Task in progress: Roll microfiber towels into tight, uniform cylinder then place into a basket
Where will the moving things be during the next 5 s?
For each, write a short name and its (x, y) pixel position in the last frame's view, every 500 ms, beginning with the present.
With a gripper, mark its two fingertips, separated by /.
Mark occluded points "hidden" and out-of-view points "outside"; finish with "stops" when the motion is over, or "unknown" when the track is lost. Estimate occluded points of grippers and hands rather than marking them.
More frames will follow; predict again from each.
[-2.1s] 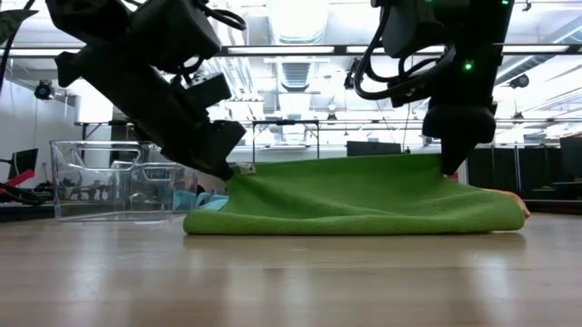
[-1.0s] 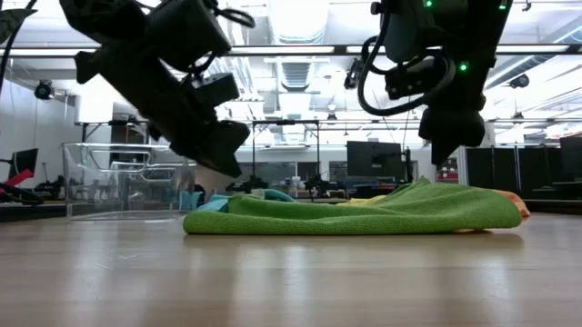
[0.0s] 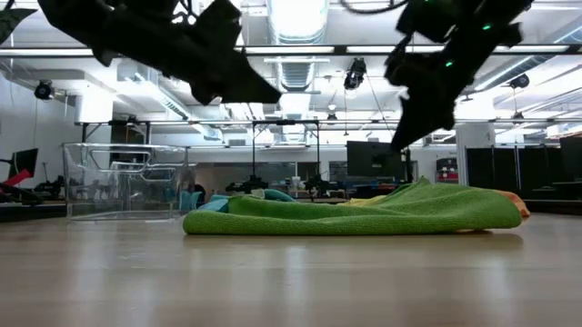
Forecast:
green microfiber towel: (353, 213) (353, 213) (354, 213) (340, 215) stops
yellow microfiber towel: (389, 203) (389, 203) (389, 203) (388, 202) (421, 201) (452, 197) (452, 196) (442, 196) (437, 196) stops
orange microfiber towel: (477, 203) (477, 203) (477, 203) (476, 202) (500, 201) (518, 200) (517, 200) (505, 199) (496, 199) stops
robot's left gripper: (279, 100)/(281, 99) (319, 174)/(319, 174) (351, 222)/(351, 222) (333, 221)/(333, 221) (325, 215)/(325, 215) (315, 223)/(315, 223) (315, 223)/(315, 223) (317, 222)/(317, 222) (317, 220)/(317, 220) (330, 137)/(330, 137) (287, 76)/(287, 76)
robot's right gripper: (390, 153)/(390, 153) (365, 186)/(365, 186) (357, 206)/(357, 206) (380, 214)/(380, 214) (428, 216)/(428, 216) (448, 179)/(448, 179) (458, 185)/(458, 185) (451, 216)/(451, 216) (427, 175)/(427, 175) (400, 141)/(400, 141) (405, 196)/(411, 197)

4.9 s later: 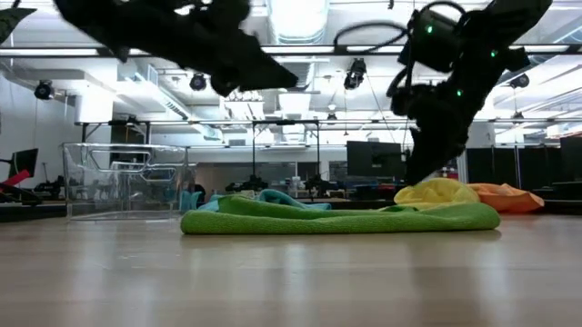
green microfiber towel: (339, 218) (339, 218) (339, 218) (348, 216) (357, 213) (363, 213) (359, 217) (359, 217) (359, 217) (360, 217) (364, 218)
robot's left gripper: (297, 82)/(297, 82) (271, 68)/(271, 68) (272, 69)/(272, 69) (271, 71)/(271, 71) (267, 79)/(267, 79) (261, 126)/(261, 126) (264, 127)/(264, 127) (265, 153)/(265, 153) (275, 190)/(275, 190) (269, 216)/(269, 216) (265, 219)/(265, 219)
robot's right gripper: (406, 187)/(410, 188) (397, 210)/(407, 212) (396, 216)/(406, 218) (399, 211)/(402, 211) (395, 175)/(395, 175) (408, 182)/(408, 182) (404, 192)/(407, 192) (387, 143)/(395, 149) (430, 200)/(430, 200) (429, 223)/(429, 223) (444, 227)/(444, 227)

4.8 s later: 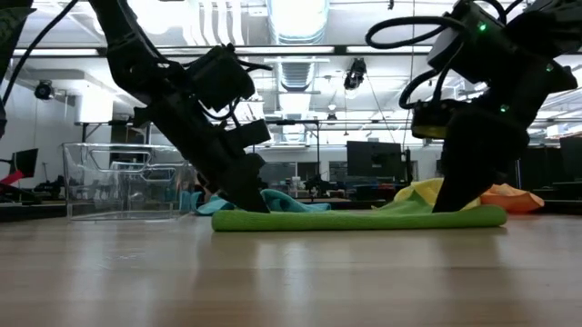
green microfiber towel: (360, 217) (370, 219) (373, 219) (373, 219) (360, 219) (355, 220) stops
yellow microfiber towel: (436, 196) (436, 196) (436, 196) (436, 196) (436, 196) (429, 197) (424, 198) stops
robot's left gripper: (266, 219)/(266, 219) (265, 206)/(265, 206) (283, 180)/(283, 180) (266, 223)/(266, 223) (247, 231)/(247, 231) (248, 224)/(248, 224) (256, 215)/(256, 215) (238, 177)/(238, 177) (227, 157)/(218, 157) (219, 204)/(198, 213) (209, 223)/(190, 232)
robot's right gripper: (438, 225)/(438, 225) (449, 223)/(449, 223) (414, 174)/(414, 174) (414, 205)/(414, 205) (457, 202)/(457, 202) (422, 212)/(422, 212) (393, 156)/(393, 156) (416, 102)/(416, 102) (436, 143)/(427, 145) (445, 170)/(432, 167) (450, 150)/(437, 152)

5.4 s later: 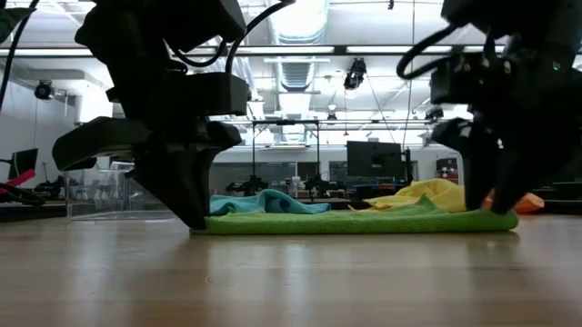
green microfiber towel: (355, 220) (356, 221) (365, 218) (365, 208) (364, 203) (365, 209) (365, 208) (367, 208) (367, 211) stops
robot's left gripper: (199, 228)/(199, 228) (199, 228)/(199, 228) (173, 226)/(173, 226) (209, 157)/(209, 157) (226, 190)/(226, 190) (230, 193)/(230, 193) (230, 192)/(230, 192) (232, 189)/(232, 189) (232, 187)/(232, 191) (248, 145)/(249, 153) (285, 127)/(282, 125)
robot's right gripper: (498, 215)/(474, 212) (525, 243)/(501, 237) (548, 204)/(548, 204) (512, 180)/(512, 180) (463, 183)/(463, 183) (468, 188)/(468, 188) (468, 190)/(468, 190) (469, 191)/(469, 191) (468, 191)/(466, 189) (465, 169)/(464, 160) (487, 164)/(501, 177)

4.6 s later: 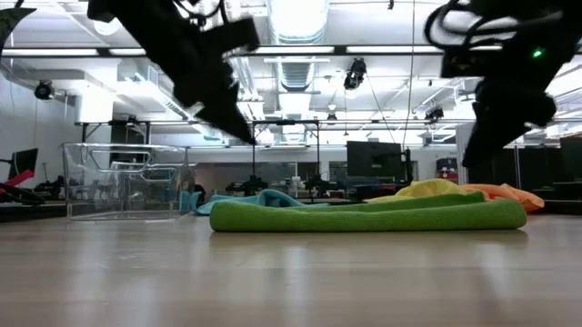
green microfiber towel: (368, 215) (368, 215) (368, 215) (368, 215) (415, 210) (462, 205) (452, 204) (444, 204) (430, 205) (405, 206) (393, 207)
robot's left gripper: (258, 138)/(259, 143) (281, 133)/(279, 137) (282, 133)/(279, 140) (282, 132)/(280, 138) (281, 133)/(278, 141) (286, 129)/(284, 136) (366, 154)/(366, 154) (438, 173)/(438, 173) (461, 191)/(461, 191) (443, 206)/(443, 206) (434, 216)/(434, 216)
robot's right gripper: (468, 166)/(469, 159) (490, 167)/(507, 182) (492, 197)/(519, 218) (462, 207)/(490, 228) (484, 224)/(485, 225) (543, 184)/(543, 184) (529, 183)/(529, 183) (518, 180)/(518, 180) (492, 175)/(492, 176) (473, 181)/(473, 181) (454, 177)/(454, 177)

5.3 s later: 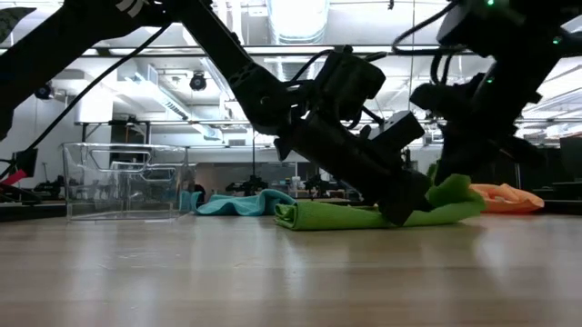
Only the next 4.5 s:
robot's left gripper: (433, 217)/(433, 217) (433, 218)/(433, 218) (432, 216)/(432, 216) (425, 209)/(425, 209) (414, 201)/(414, 201) (385, 189)/(385, 189) (374, 149)/(374, 149) (370, 145)/(370, 145) (411, 156)/(411, 156) (438, 189)/(438, 189)
robot's right gripper: (435, 185)/(435, 185) (432, 188)/(434, 190) (422, 180)/(436, 190) (415, 174)/(428, 185) (416, 173)/(427, 184) (419, 180)/(427, 189) (407, 205)/(412, 210) (388, 145)/(389, 154) (426, 145)/(427, 145) (447, 158)/(447, 158)

